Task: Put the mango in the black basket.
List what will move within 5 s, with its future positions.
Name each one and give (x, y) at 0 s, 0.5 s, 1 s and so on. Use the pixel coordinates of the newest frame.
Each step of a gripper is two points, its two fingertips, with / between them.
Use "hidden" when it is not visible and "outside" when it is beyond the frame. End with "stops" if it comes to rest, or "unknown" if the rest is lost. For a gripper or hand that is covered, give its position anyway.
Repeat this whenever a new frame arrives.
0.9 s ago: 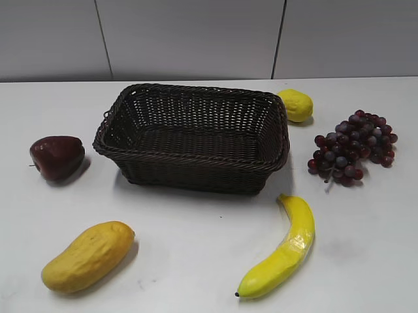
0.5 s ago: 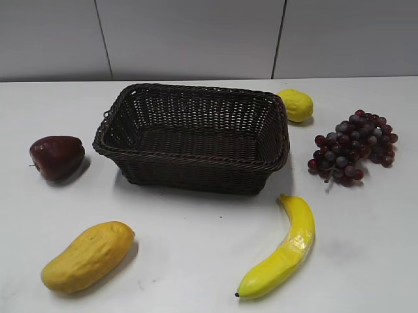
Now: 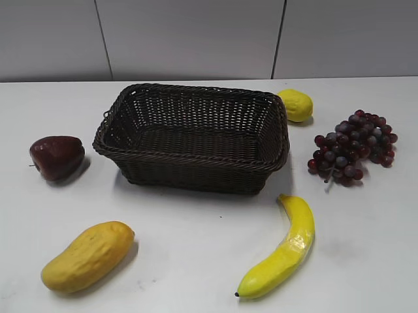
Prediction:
yellow-orange mango: (88, 256) (88, 256) (88, 256) (89, 255) (90, 250) (87, 231) (107, 129) (178, 103) (198, 132) (200, 139) (199, 139)
robot's left gripper: outside outside outside (65, 222)/(74, 263) (85, 240)/(92, 278) (66, 237)/(69, 274) (85, 119)/(80, 154) (175, 98)/(168, 124) (197, 130)/(188, 153) (201, 125)/(191, 154) (165, 65)/(175, 97)

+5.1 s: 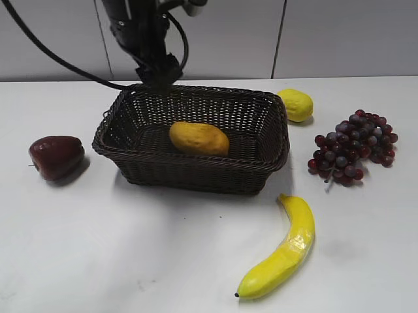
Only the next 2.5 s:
robot's left gripper: (148, 62)/(162, 92) (48, 54)/(82, 68) outside outside outside outside

